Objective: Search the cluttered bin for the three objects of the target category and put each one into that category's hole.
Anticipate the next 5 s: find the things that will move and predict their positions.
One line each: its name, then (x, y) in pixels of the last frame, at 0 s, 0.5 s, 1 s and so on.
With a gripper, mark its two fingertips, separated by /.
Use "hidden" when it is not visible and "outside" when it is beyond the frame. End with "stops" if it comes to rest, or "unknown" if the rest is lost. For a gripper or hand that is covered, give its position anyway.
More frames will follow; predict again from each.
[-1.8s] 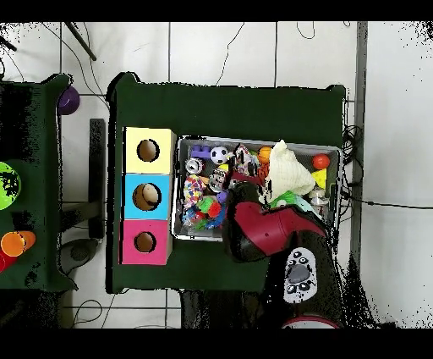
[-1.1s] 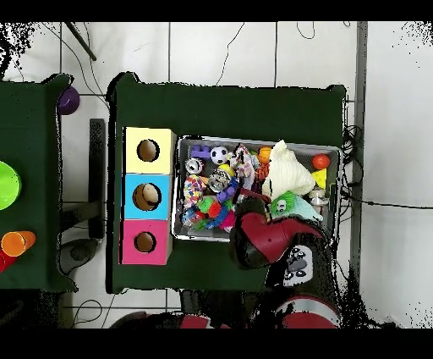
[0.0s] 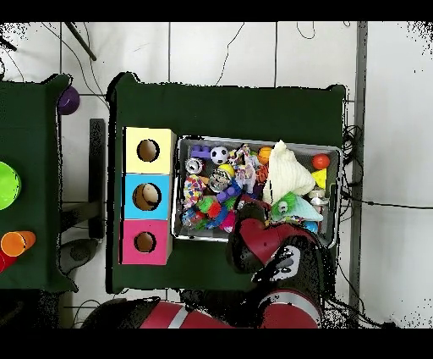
multicolored dotted cloth: (244, 167) (244, 167) (244, 167) (243, 164) (243, 162) (248, 160) (229, 145) (227, 153) (229, 162) (227, 177) (222, 182)
gripper: (252, 187)/(259, 190) (257, 187)/(257, 187) (259, 186)/(259, 186) (250, 172)/(250, 172) (253, 167)/(253, 167) (256, 154)/(256, 154) (239, 143)/(239, 143) (237, 157)/(237, 157) (238, 170)/(238, 170) (233, 178)/(233, 178) (226, 185)/(226, 185)

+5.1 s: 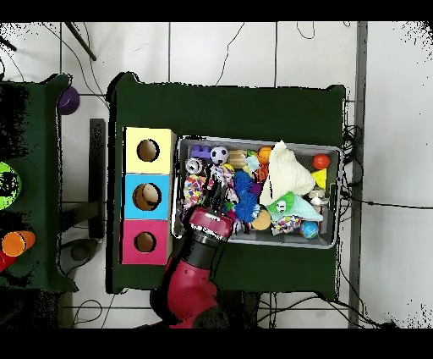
multicolored dotted cloth: (221, 184) (218, 189) (205, 203) (183, 208) (177, 211) (182, 215) (182, 216) (176, 216) (166, 211) (163, 209) (165, 208)
gripper: (225, 186)/(225, 186) (220, 196)/(220, 196) (206, 211)/(206, 211) (176, 215)/(176, 215) (172, 222)/(172, 222) (176, 224)/(176, 224) (176, 227)/(176, 227) (168, 228)/(168, 228) (158, 221)/(158, 221) (152, 217)/(152, 217) (155, 215)/(155, 215)

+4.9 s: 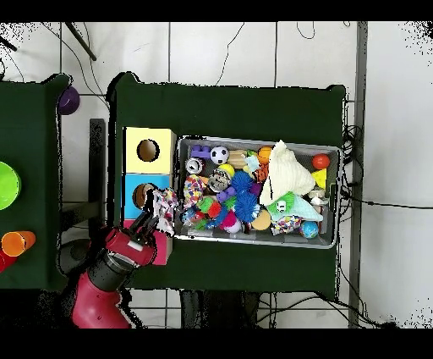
multicolored dotted cloth: (165, 209) (165, 203) (167, 198) (163, 194) (152, 194) (148, 194) (145, 192) (141, 189) (143, 188) stops
gripper: (155, 217)/(155, 217) (158, 211)/(158, 211) (158, 207)/(158, 207) (156, 205)/(156, 205) (136, 197)/(136, 197) (127, 193)/(127, 193) (125, 189)/(125, 189) (121, 181)/(121, 181) (124, 179)/(124, 179) stops

